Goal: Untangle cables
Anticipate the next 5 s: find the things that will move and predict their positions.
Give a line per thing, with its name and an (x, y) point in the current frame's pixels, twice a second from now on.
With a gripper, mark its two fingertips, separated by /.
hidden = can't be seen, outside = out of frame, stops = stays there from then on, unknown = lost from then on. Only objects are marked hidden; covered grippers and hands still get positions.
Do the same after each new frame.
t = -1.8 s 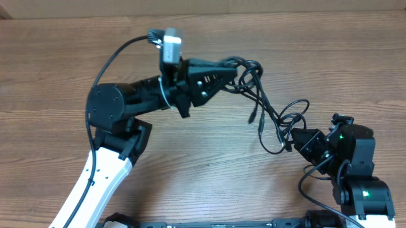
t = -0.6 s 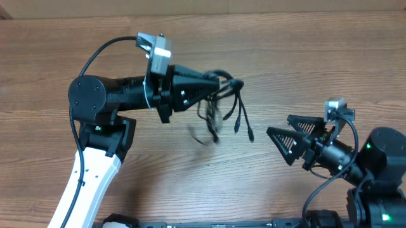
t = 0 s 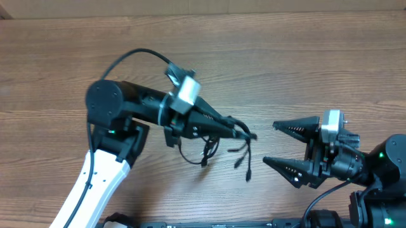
tangled black cables: (223, 141) (239, 149) (250, 150) (250, 150) (244, 165) (249, 163) (254, 161) (251, 155) (259, 136) (256, 129) (253, 133)
robot's left gripper: (233, 132)/(233, 132) (256, 136)/(256, 136) (265, 108)/(256, 146) (239, 95)/(231, 132) (245, 111)/(230, 148) (251, 119)/(237, 151) (249, 141)/(249, 142) (255, 125)/(255, 125) (262, 99)/(262, 99) (263, 94)/(263, 94) (257, 110)/(257, 110)
robot's right gripper: (266, 156)/(273, 126) (267, 160)/(269, 138) (268, 148)/(268, 148) (270, 140)/(270, 140) (268, 161)/(268, 161) (269, 167)/(269, 167) (269, 167)/(269, 166) (269, 174)/(268, 158) (267, 159)/(267, 152) (269, 138)/(273, 130) (273, 128)/(284, 109)

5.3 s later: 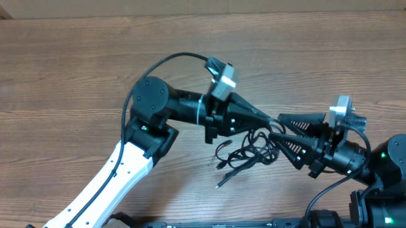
tangled black cables: (255, 148) (260, 153) (266, 174) (266, 172) (266, 172) (266, 172) (266, 172) (267, 167) (270, 152) (274, 138) (279, 123)
robot's left gripper: (268, 123)/(268, 123) (264, 102)/(263, 128) (259, 110)/(261, 134) (244, 143)/(251, 170) (250, 149)/(248, 185) (267, 137)/(261, 170) (270, 143)/(262, 170) (268, 159)/(268, 159) (256, 115)/(256, 115) (252, 104)/(252, 104) (275, 113)/(275, 114)
robot's right gripper: (272, 132)/(278, 118) (278, 120)/(278, 120) (283, 111)/(294, 114) (290, 113)/(312, 128) (298, 113)/(321, 131) (324, 109)/(340, 133) (321, 108)/(337, 131) (320, 109)/(335, 132) (310, 110)/(324, 130) (294, 116)/(303, 124) (290, 122)/(300, 121)

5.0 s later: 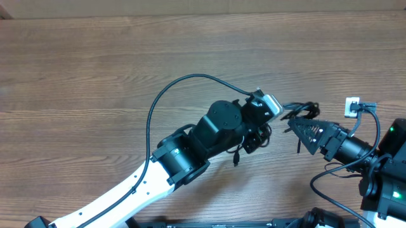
tangled black cables: (279, 123) (283, 129) (282, 130) (274, 124) (265, 124) (261, 128) (252, 126) (255, 130) (262, 134) (269, 138) (267, 137)
robot's left gripper: (275, 113)/(275, 114) (286, 127)/(286, 127) (281, 119)/(281, 119) (265, 104)/(266, 105) (256, 104)/(256, 104) (251, 103)/(252, 103) (250, 102)/(250, 102) (257, 103)/(257, 103) (273, 108)/(274, 108) (279, 107)/(279, 108) (280, 100)/(280, 100)
robot's right gripper: (290, 122)/(300, 121) (294, 122)/(295, 122) (292, 129)/(292, 129) (311, 135)/(311, 135) (310, 138)/(310, 138) (306, 139)/(310, 141) (293, 135)/(301, 138) (282, 135)/(292, 133) (284, 134)/(291, 133) (294, 140)/(294, 140) (302, 144)/(303, 144)

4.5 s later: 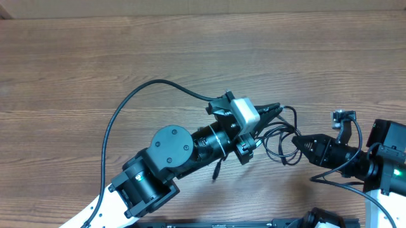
tangled black cables: (269, 138) (267, 137) (266, 136) (261, 131) (262, 132) (270, 135) (275, 135) (266, 133) (258, 154) (254, 166) (254, 166)
robot's left gripper: (279, 107)/(279, 108) (280, 100)/(280, 100) (275, 97)/(275, 97) (269, 91)/(269, 91) (269, 91)/(269, 91) (272, 93)/(273, 93) (279, 94)/(279, 94) (231, 69)/(231, 69) (229, 71)/(230, 73) (258, 106)/(270, 124) (266, 152)/(269, 175)
robot's right gripper: (294, 140)/(294, 140) (302, 144)/(303, 144) (292, 142)/(311, 150) (285, 142)/(303, 146) (277, 152)/(290, 141) (282, 142)/(297, 137) (287, 137)/(305, 140) (293, 138)/(309, 145) (297, 140)/(307, 144) (300, 127)/(319, 147) (303, 126)/(320, 149)

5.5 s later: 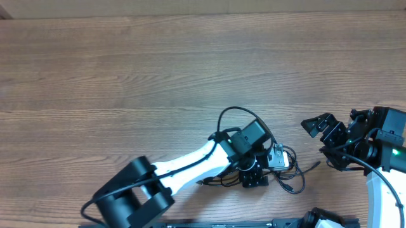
tangled black cables: (254, 166) (256, 168) (255, 169) (251, 170) (255, 139) (263, 133) (263, 135) (251, 138) (230, 139) (217, 138) (213, 138)
robot's left gripper: (262, 162)/(265, 184) (255, 160)/(257, 176) (254, 164)/(254, 165) (244, 167)/(244, 167) (251, 132)/(251, 132) (264, 125)/(264, 125) (275, 119)/(275, 119) (253, 119)/(253, 119) (237, 107)/(237, 107) (202, 88)/(204, 88) (179, 117)/(212, 112)
robot's right gripper: (303, 124)/(321, 147) (303, 124)/(321, 147) (303, 124)/(321, 147) (303, 124)/(321, 147) (293, 134)/(313, 150) (289, 130)/(309, 140) (298, 130)/(320, 147) (297, 133)/(318, 151) (294, 136)/(315, 153) stops

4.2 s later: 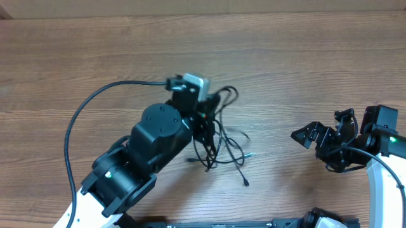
tangled black cables: (219, 138) (215, 138) (211, 138) (207, 138) (207, 138) (207, 138) (211, 136) (225, 129) (244, 134) (261, 147) (272, 156)
robot's left gripper: (216, 96)/(216, 96) (185, 95)/(211, 91) (171, 130)/(204, 126) (156, 143)/(185, 134) (166, 142)/(186, 129) (175, 143)/(189, 133) (193, 141)/(194, 141) (223, 110)/(223, 110) (245, 129)/(245, 129) (268, 166)/(268, 166) (282, 181)/(282, 181)
robot's right gripper: (293, 136)/(315, 152) (293, 136)/(314, 153) (293, 136)/(315, 152) (293, 136)/(315, 152) (293, 135)/(315, 151) (294, 134)/(315, 150) (294, 134)/(315, 150) (285, 131)/(301, 137) (285, 133)/(301, 126) (287, 127)/(301, 117) (290, 121)/(306, 115)

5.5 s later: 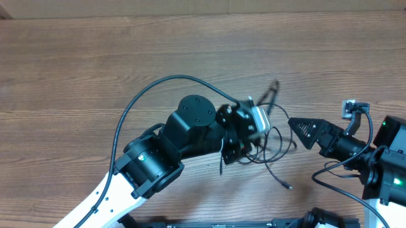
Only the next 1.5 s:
tangled black cables: (266, 136) (266, 133) (266, 130) (266, 127)
robot's left gripper: (268, 129)/(268, 129) (260, 117)/(260, 117) (265, 121)/(265, 121) (281, 100)/(282, 100)
robot's right gripper: (291, 121)/(307, 127) (287, 129)/(292, 124) (287, 131)/(290, 124) (284, 133)/(291, 134)

